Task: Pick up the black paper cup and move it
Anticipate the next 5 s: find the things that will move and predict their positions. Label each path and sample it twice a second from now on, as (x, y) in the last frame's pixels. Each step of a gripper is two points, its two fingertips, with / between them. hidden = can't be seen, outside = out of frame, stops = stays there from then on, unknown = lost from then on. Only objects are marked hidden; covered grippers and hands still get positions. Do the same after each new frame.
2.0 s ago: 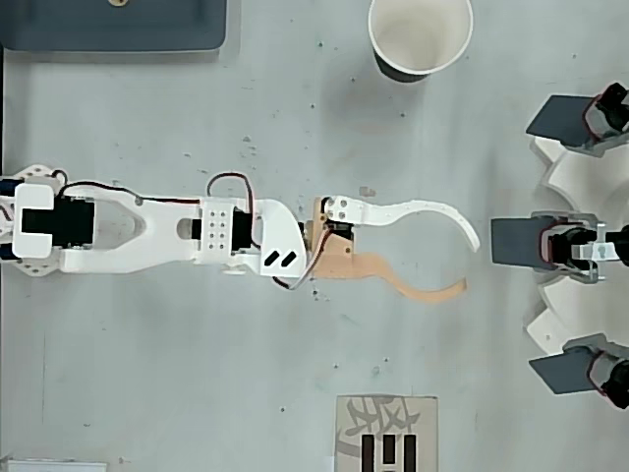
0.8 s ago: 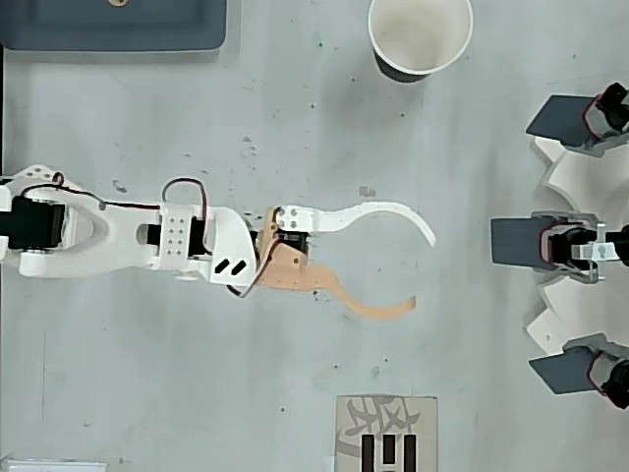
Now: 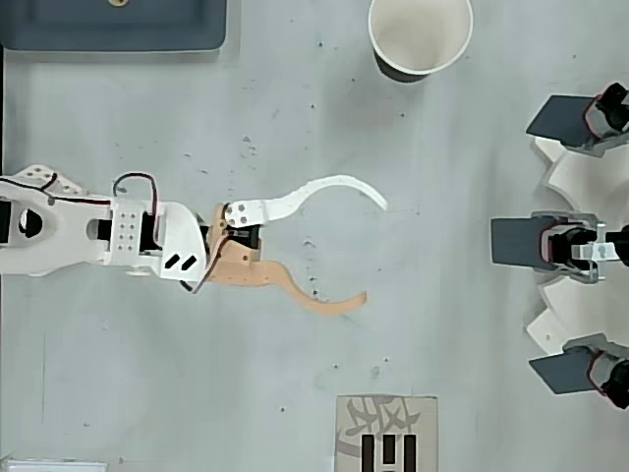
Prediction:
gripper: (342, 260)/(345, 225) (314, 241)/(316, 189) (295, 207)/(290, 145) (297, 170)/(281, 99) (324, 133)/(302, 61) (355, 112)/(331, 41) (376, 100)/(352, 30) (398, 77)/(371, 9) (422, 64)/outside (433, 47)/outside (430, 43)/outside

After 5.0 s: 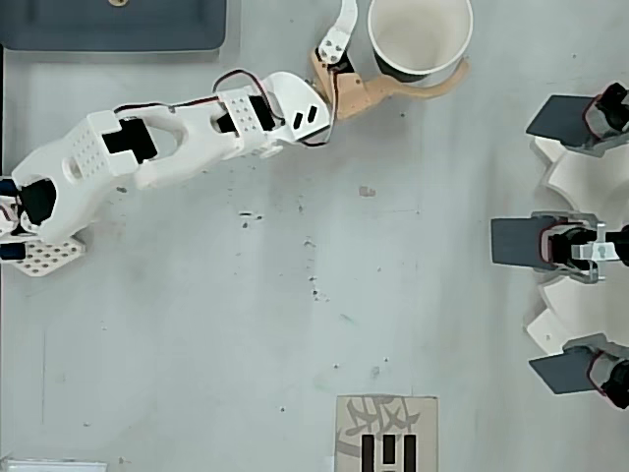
black paper cup with white interior: (417, 29) (417, 29) (419, 33) (422, 36) (422, 42) (413, 61) (388, 86) (357, 119) (355, 167) (360, 216) (377, 241)
gripper: (430, 43)/outside (432, 43)/outside (432, 43)/(419, 11) (432, 43)/(425, 27) (430, 48)/(425, 36) (418, 63)/(413, 51) (393, 91)/(388, 79) (362, 124)/(359, 111) (363, 174)/(361, 160) (366, 226)/(366, 213) (382, 247)/(382, 234)

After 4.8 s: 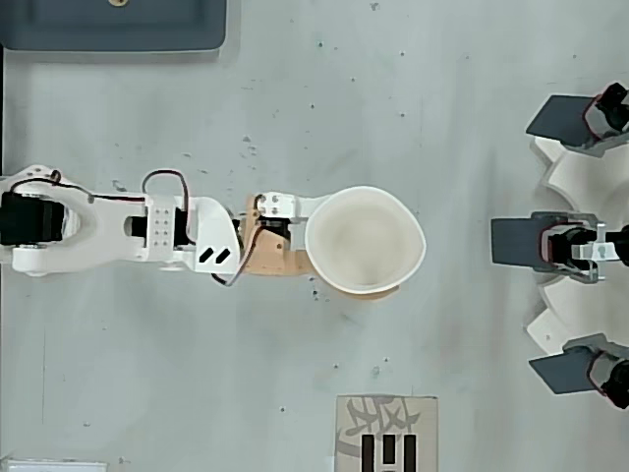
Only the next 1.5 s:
black paper cup with white interior: (364, 240) (396, 244) (422, 247) (424, 248)
gripper: (370, 247)/(370, 233) (403, 250)/(404, 237) (429, 252)/(429, 239) unknown

